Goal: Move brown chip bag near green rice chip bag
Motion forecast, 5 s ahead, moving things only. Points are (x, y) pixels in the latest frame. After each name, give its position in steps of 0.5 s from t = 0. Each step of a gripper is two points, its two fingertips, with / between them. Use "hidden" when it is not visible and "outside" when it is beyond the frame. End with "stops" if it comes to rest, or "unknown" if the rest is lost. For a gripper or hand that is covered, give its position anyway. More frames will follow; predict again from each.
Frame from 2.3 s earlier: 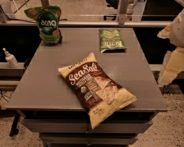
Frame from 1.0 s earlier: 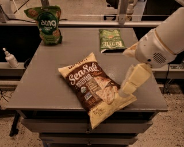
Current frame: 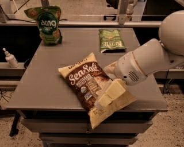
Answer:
brown sea salt chip bag: (95, 89) (95, 90) (93, 91) (94, 91) (95, 91) (99, 84) (109, 66) (109, 63) (105, 58) (100, 50) (95, 39)
robot gripper with yellow fingers: (97, 107)/(104, 69) (97, 107)/(104, 75) (96, 99)/(101, 80) (97, 98)/(102, 82) (97, 98)/(102, 84) (100, 89)/(104, 78) (106, 69)/(110, 60) (107, 65)/(111, 57) (103, 59)/(107, 52) (96, 51)/(100, 45) (91, 39)/(95, 34)

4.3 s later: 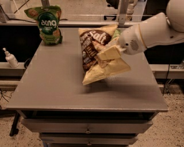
brown sea salt chip bag: (101, 54) (97, 43) (91, 38) (85, 38) (78, 37) (74, 37) (70, 36) stops
robot gripper with yellow fingers: (98, 55)/(102, 49) (93, 43)/(97, 38) (87, 38)/(91, 33) (81, 37)/(84, 32) (75, 36)/(78, 31) (70, 37)/(74, 32) (67, 36)/(70, 32) (65, 36)/(69, 32) (66, 37)/(70, 31) (63, 40)/(72, 27) (62, 40)/(74, 25)

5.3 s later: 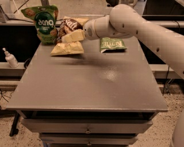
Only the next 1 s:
robot gripper with yellow fingers: (62, 40)/(75, 24) (77, 39)/(91, 23) (93, 38)/(106, 22)

